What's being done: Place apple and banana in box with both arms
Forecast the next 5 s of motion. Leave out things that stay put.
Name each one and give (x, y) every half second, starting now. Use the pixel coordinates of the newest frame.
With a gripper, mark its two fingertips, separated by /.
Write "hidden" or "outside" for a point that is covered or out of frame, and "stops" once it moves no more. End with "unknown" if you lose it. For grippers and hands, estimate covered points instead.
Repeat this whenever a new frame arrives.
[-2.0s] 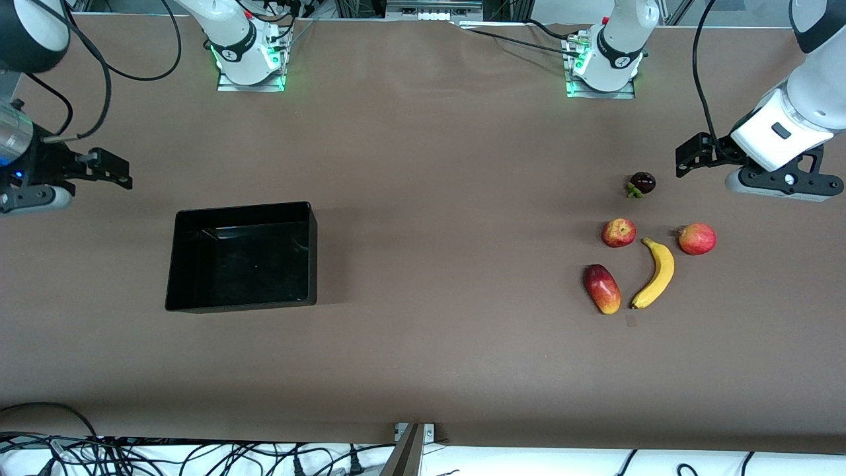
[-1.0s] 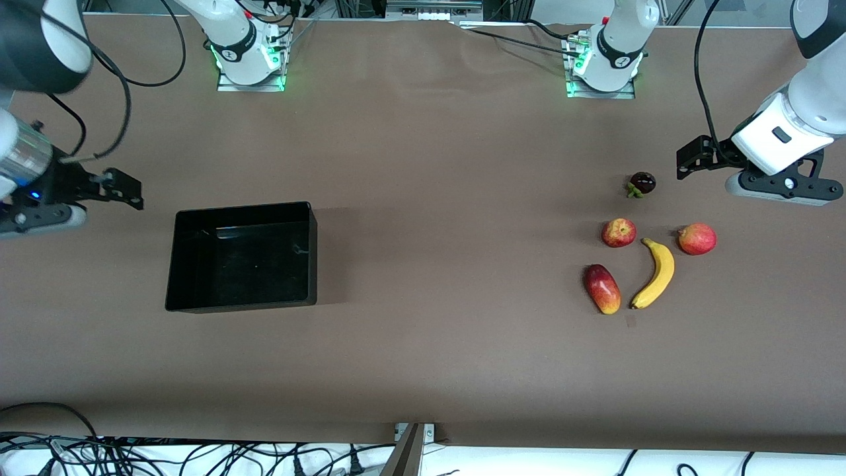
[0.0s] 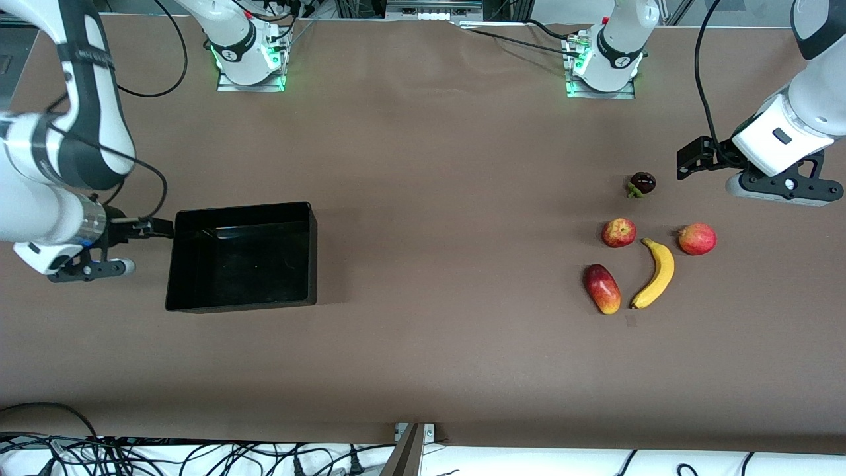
black box: (242, 257) (242, 257) (242, 257) (235, 265) (284, 265) (368, 257) (434, 253) (491, 252) (509, 251) stops
robot's left gripper: (681, 175)/(733, 182) (680, 175)/(733, 181) (681, 173)/(733, 179) (681, 173)/(733, 179) (681, 173)/(733, 179) (682, 173)/(733, 179) (681, 174)/(733, 180) (673, 177)/(722, 183) (644, 214)/(686, 222) (613, 232)/(649, 240) (604, 230)/(634, 237)
robot's right gripper: (128, 237)/(170, 233) (154, 244)/(190, 242) (167, 237)/(192, 236) (177, 239)/(179, 239) (182, 258)/(184, 258) (272, 246)/(274, 245) (385, 223)/(387, 222) (434, 224)/(436, 224) (436, 225)/(448, 224) (383, 245)/(422, 245) (233, 238)/(279, 238)

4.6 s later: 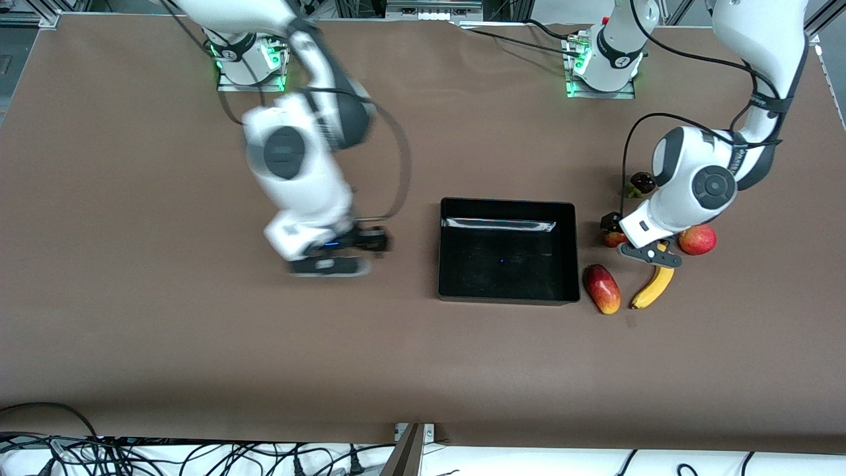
red-yellow apple: (619, 233) (619, 233) (614, 232) (560, 235) (540, 239) stops
yellow banana: (657, 274) (657, 274) (657, 274) (657, 274) (657, 274) (657, 274) (657, 274) (657, 273) (650, 270) (612, 257) (574, 248)
robot's left gripper: (607, 231)/(643, 240) (606, 230)/(630, 236) (616, 228)/(642, 234) (538, 226)/(564, 231) (525, 238)/(548, 242) (529, 238)/(565, 244) (611, 254)/(651, 266) (646, 277)/(678, 298) (646, 276)/(659, 285) (652, 269)/(665, 276) (547, 246)/(560, 250)
robot's right gripper: (335, 253)/(377, 253) (200, 228)/(247, 228) (137, 195)/(182, 192) (115, 185)/(163, 180) (106, 184)/(157, 180) (100, 180)/(152, 177) stops

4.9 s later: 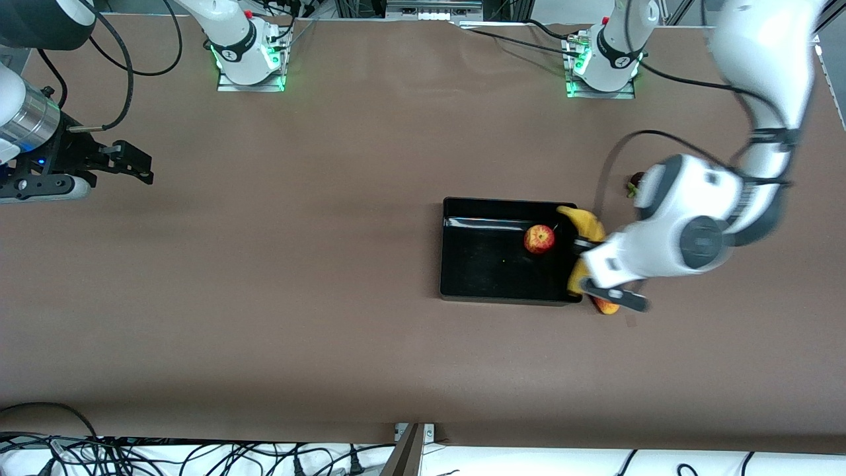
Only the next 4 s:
yellow banana: (584, 247) (550, 251) (515, 254) (486, 257) stops
robot's left gripper: (580, 253)/(593, 258) (502, 251)/(515, 254) (486, 253)/(508, 258) (525, 252)/(565, 257) (615, 222)/(662, 228) (673, 204)/(727, 207) (703, 178)/(754, 175) stops

